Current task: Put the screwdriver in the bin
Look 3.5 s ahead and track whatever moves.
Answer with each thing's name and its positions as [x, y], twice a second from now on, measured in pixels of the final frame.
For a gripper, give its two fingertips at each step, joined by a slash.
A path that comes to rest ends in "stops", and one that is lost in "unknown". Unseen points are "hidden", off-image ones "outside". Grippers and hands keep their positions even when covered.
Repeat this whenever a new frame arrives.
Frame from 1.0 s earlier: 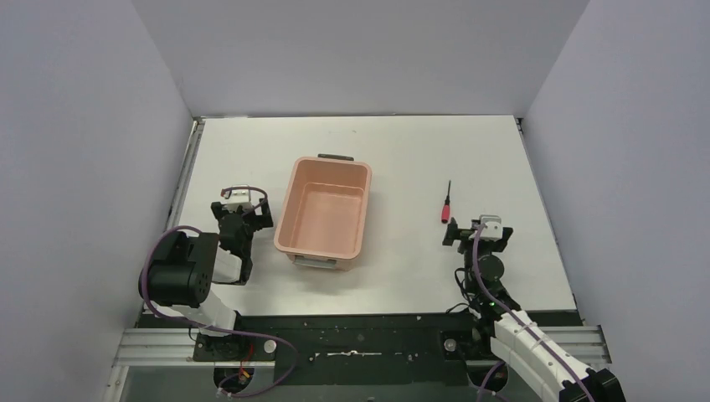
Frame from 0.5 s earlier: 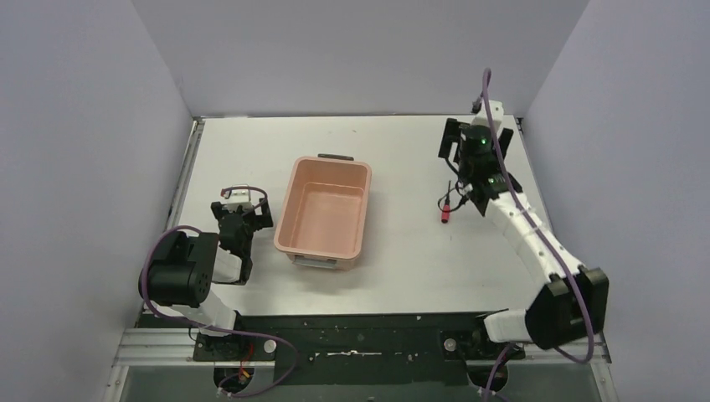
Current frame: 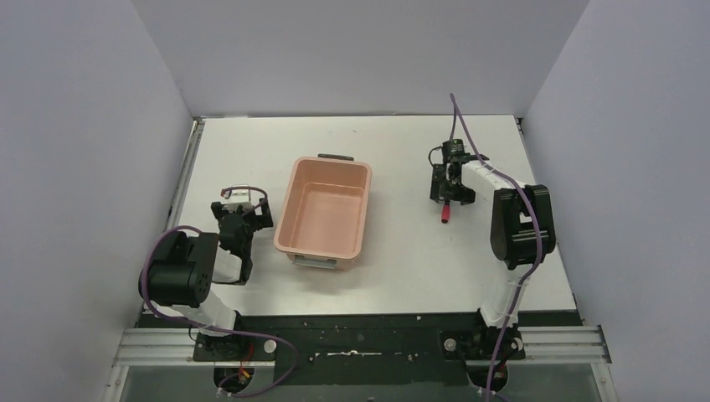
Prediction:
red-handled screwdriver: [446, 203] [449, 193] [432, 160] [333, 188] [327, 225] [330, 231] [323, 230] [318, 230]
right gripper: [434, 199]/[469, 202] [445, 193]/[454, 194] [427, 160]/[436, 161] [329, 194]/[339, 193] [324, 232]/[334, 230] [320, 236]/[343, 232] [320, 200]/[369, 190] [407, 194]/[461, 187]

